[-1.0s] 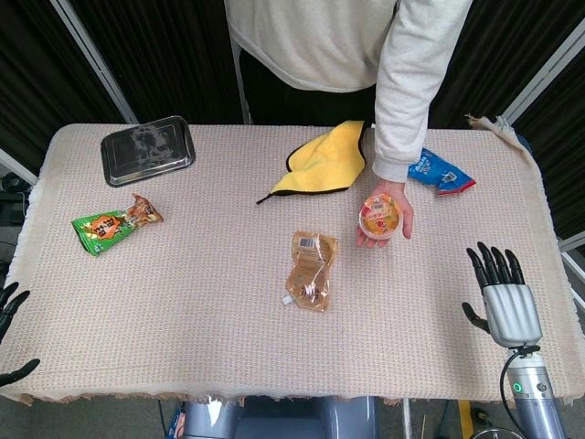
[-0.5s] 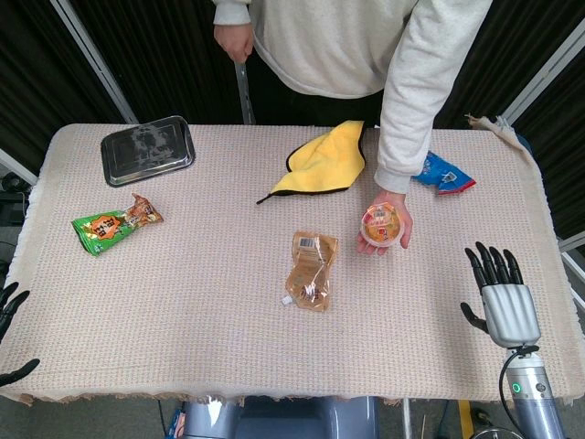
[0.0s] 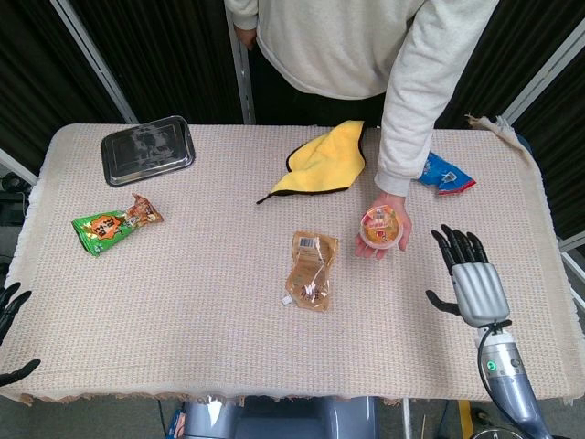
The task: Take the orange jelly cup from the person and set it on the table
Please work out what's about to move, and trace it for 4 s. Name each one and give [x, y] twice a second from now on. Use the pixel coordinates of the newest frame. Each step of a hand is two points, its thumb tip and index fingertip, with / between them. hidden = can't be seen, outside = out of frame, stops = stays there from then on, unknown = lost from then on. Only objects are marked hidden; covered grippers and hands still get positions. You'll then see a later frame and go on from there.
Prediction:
orange jelly cup: [381, 228] [376, 230] [374, 230] [373, 229] [369, 220] [414, 230] [431, 276] [431, 273] [429, 292]
right robot hand: [428, 292]/[433, 231] [383, 273]/[384, 210] [367, 255]/[368, 196] [371, 253]/[372, 204] [364, 241]/[368, 196] [408, 252]/[415, 204] [426, 297]/[432, 253] [425, 292]/[433, 251] [443, 289]/[450, 241]
human hand on the right: [402, 250]/[378, 258] [399, 252]/[373, 262] [396, 254]/[368, 263] [395, 254]/[367, 264] [395, 253]/[364, 268] [400, 250]/[361, 265] [403, 248]/[363, 262] [400, 249]/[359, 262] [399, 248]/[358, 262]

